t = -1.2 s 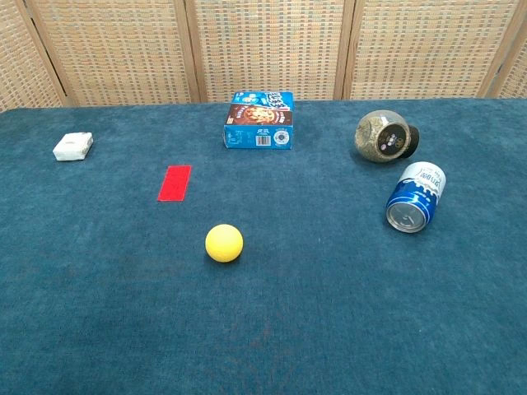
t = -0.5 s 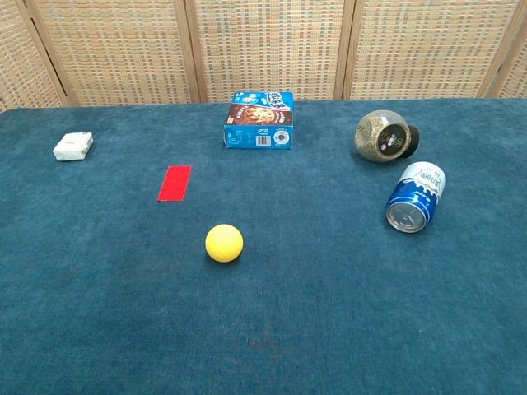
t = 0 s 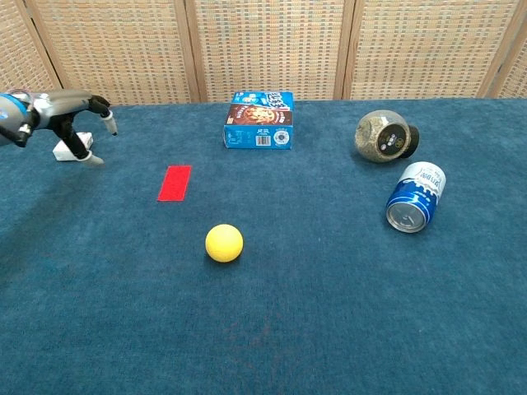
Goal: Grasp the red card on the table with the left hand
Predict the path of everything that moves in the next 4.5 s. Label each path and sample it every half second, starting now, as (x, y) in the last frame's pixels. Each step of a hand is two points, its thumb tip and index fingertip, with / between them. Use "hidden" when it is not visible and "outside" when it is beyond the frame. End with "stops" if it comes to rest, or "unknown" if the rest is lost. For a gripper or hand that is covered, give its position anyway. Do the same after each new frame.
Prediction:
left robot hand: (101, 162)/(114, 133) (152, 164)/(161, 151) (168, 167)/(176, 159) (171, 170)/(178, 163) (168, 170)/(172, 165) (168, 172)/(170, 166) (171, 175)/(171, 169) (174, 176)/(173, 171) (183, 174)/(182, 169) (178, 176)/(179, 171)

